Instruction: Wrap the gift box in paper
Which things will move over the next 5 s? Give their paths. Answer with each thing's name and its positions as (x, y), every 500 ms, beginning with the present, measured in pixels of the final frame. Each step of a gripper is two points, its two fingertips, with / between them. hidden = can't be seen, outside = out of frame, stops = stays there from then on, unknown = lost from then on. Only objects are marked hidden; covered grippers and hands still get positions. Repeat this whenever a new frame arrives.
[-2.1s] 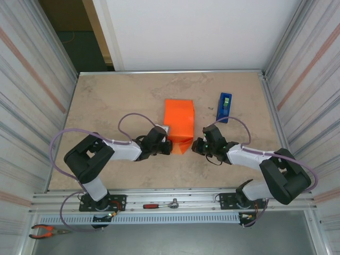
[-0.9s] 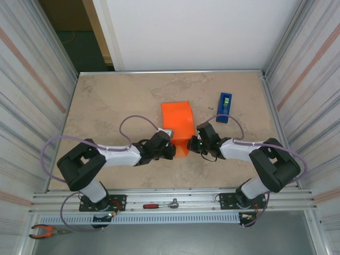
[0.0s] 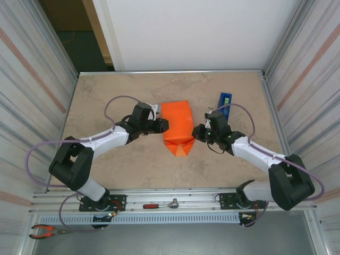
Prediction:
gift box in orange paper: (177, 125) (176, 124) (175, 124) (172, 125) (169, 126) stops
robot's left gripper: (165, 125)/(169, 125) (165, 127)/(169, 127) (153, 117)/(163, 116) (155, 124)/(164, 121) (154, 129)/(164, 127) (145, 121)/(159, 120) (142, 129)/(157, 129) (144, 139)/(160, 141) (143, 141)/(160, 144) (137, 143)/(154, 144) (138, 143)/(155, 144)
robot's right gripper: (193, 132)/(193, 132) (187, 132)/(187, 132) (194, 117)/(201, 121) (183, 116)/(190, 120) (178, 116)/(185, 120) (189, 117)/(197, 122) (196, 121)/(212, 125) (196, 129)/(211, 134) (182, 145)/(195, 147) (181, 149)/(188, 150) (180, 151)/(185, 151)

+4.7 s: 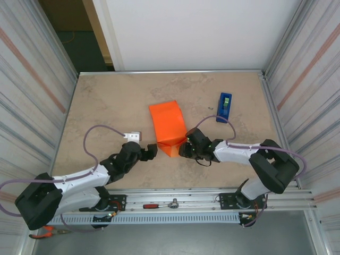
robot's left gripper: (137, 143)/(154, 144) (139, 143)/(156, 144) (139, 144)/(157, 146) (141, 144)/(158, 146) (141, 144)/(158, 146) (141, 144)/(158, 146) (142, 144)/(159, 146) (141, 144)/(158, 146) (142, 145)/(158, 147) (144, 147)/(160, 150) (144, 147)/(161, 150)

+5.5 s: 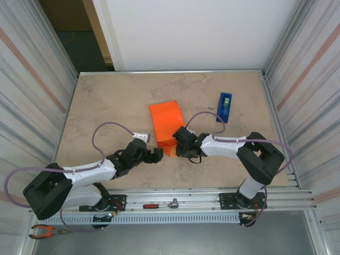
robot's left gripper: (144, 147)/(161, 150) (144, 147)/(161, 150) (148, 149)/(160, 152) (159, 156)/(161, 157) (166, 161)/(167, 161) (170, 150)/(171, 150) (169, 145)/(170, 146) (168, 141)/(170, 142) (159, 145)/(163, 147) (165, 154)/(166, 155) (164, 140)/(165, 141)
robot's right gripper: (179, 151)/(183, 151) (181, 151)/(181, 151) (180, 150)/(180, 150) (179, 144)/(179, 144) (179, 144)/(179, 144) (178, 145)/(182, 146) (185, 151)/(185, 151) (175, 148)/(175, 148) (176, 141)/(176, 141) (176, 141)/(176, 141) (179, 142)/(179, 142)

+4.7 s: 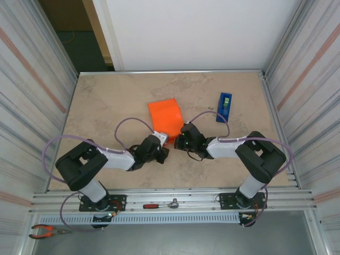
gift box in orange paper: (166, 121) (167, 119) (167, 117) (167, 115) stops
robot's left gripper: (166, 149)/(167, 150) (164, 139)/(165, 140) (163, 138)/(165, 139) (155, 118)/(167, 124) (158, 119)/(166, 132) (160, 121)/(167, 137) (161, 121)/(167, 136) (164, 122)/(167, 131) stops
robot's right gripper: (176, 141)/(176, 141) (180, 144)/(180, 144) (172, 141)/(172, 141) (174, 134)/(174, 134) (173, 133)/(173, 133) (174, 133)/(174, 133) (174, 132)/(174, 132) (175, 132)/(175, 132) (201, 124)/(208, 128) (236, 103)/(240, 112) (228, 105)/(230, 111)

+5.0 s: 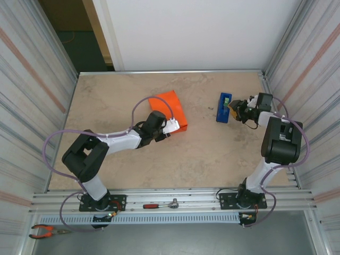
robot's right gripper: (228, 105)/(230, 111) (227, 107)/(229, 111) (226, 108)/(227, 110) (226, 109)/(226, 109) (227, 104)/(227, 104) (225, 112)/(225, 112) (225, 118)/(225, 118) (224, 120)/(224, 120) (223, 122)/(223, 122) (220, 120)/(220, 120) (219, 125)/(219, 125)

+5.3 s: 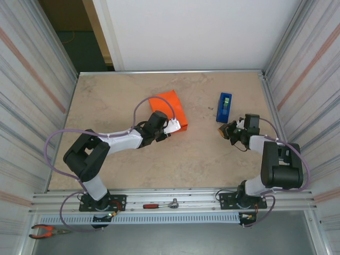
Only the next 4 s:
robot's right gripper: (219, 129)/(219, 129) (206, 130)/(206, 130) (189, 135)/(189, 135) (181, 133)/(181, 133) (179, 130)/(179, 130) (179, 130)/(179, 130) (177, 130)/(177, 130) stops

